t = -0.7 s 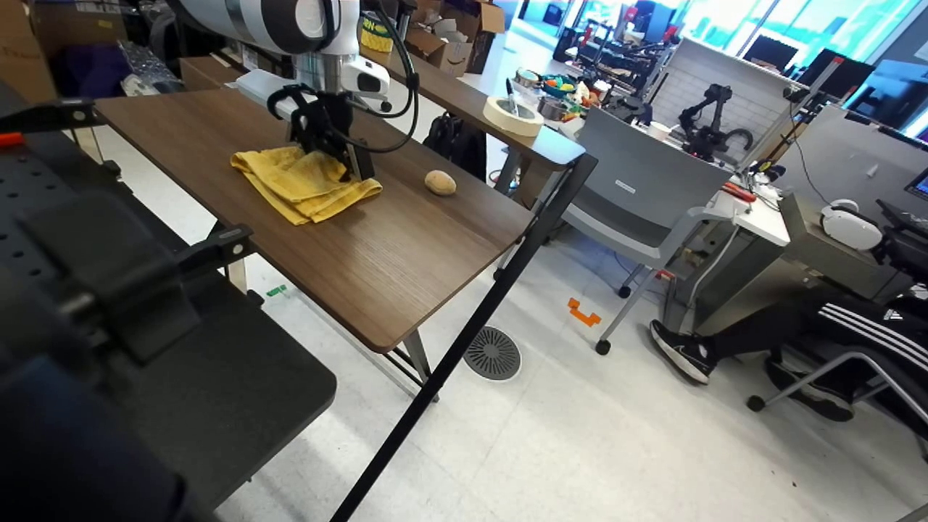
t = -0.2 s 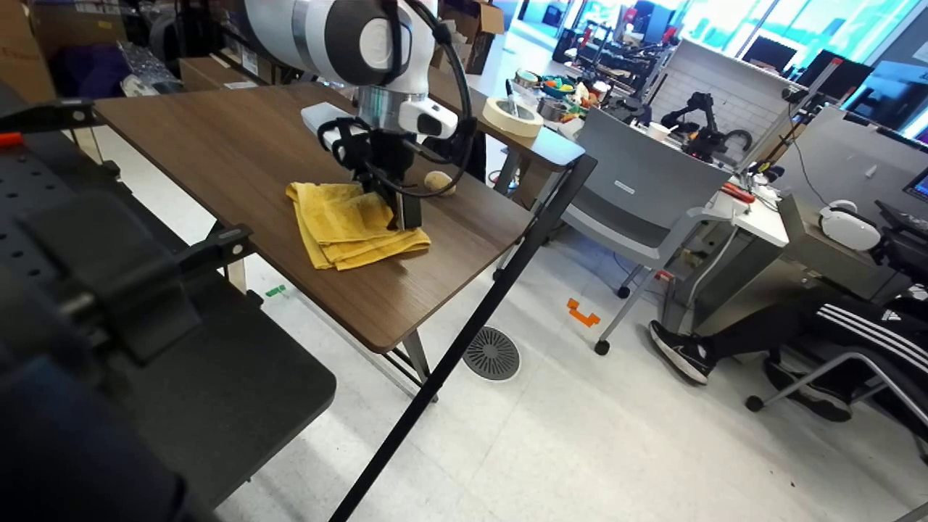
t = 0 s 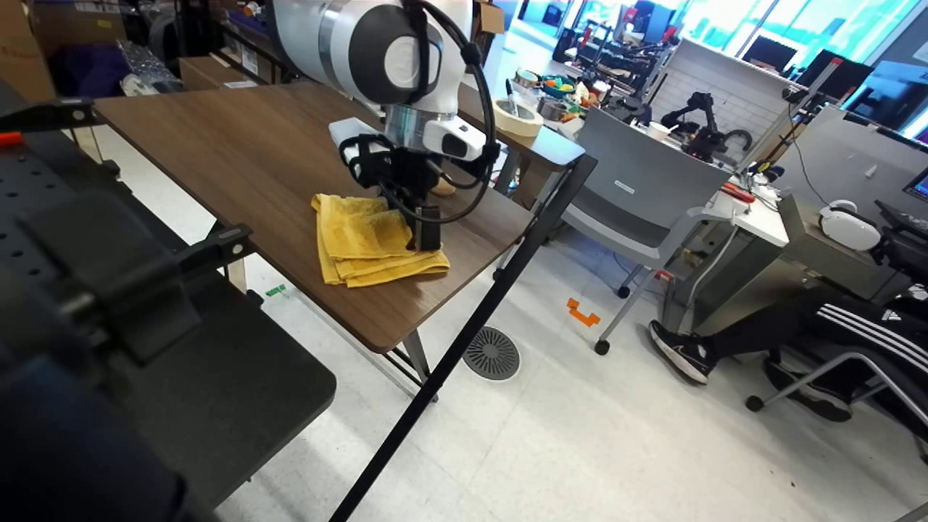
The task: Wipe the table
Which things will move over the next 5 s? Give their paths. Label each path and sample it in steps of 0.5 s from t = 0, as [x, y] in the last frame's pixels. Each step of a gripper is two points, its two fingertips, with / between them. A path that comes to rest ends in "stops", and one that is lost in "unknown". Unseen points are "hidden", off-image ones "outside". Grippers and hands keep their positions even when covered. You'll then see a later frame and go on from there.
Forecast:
yellow towel: [377, 239] [355, 202] [306, 159] [315, 158] [320, 159] [316, 164] [310, 168] [267, 167] [264, 167] [309, 153] [337, 134]
gripper: [413, 263]/[393, 235] [410, 251]/[395, 221] [337, 179]/[316, 154] [346, 185]/[333, 160] [348, 192]/[349, 169] [355, 191]/[343, 166] [361, 189]/[332, 164] [300, 165]/[254, 141] [292, 171]/[247, 146] [340, 169]/[313, 138] [376, 142]/[363, 111]

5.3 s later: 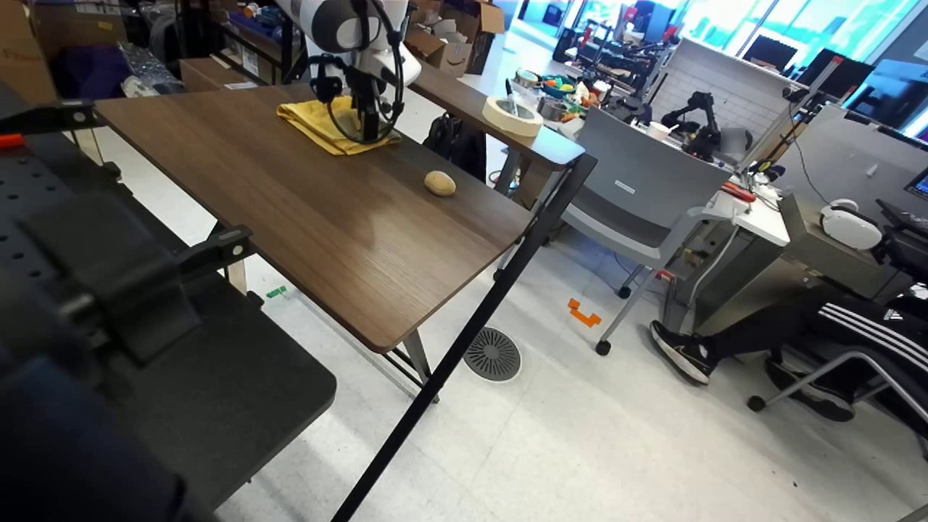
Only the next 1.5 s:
yellow towel: [338, 125] [308, 115] [325, 140] [353, 173]
gripper: [364, 144]/[356, 113] [331, 134]/[322, 105] [340, 164]/[329, 140] [385, 186]/[378, 158]

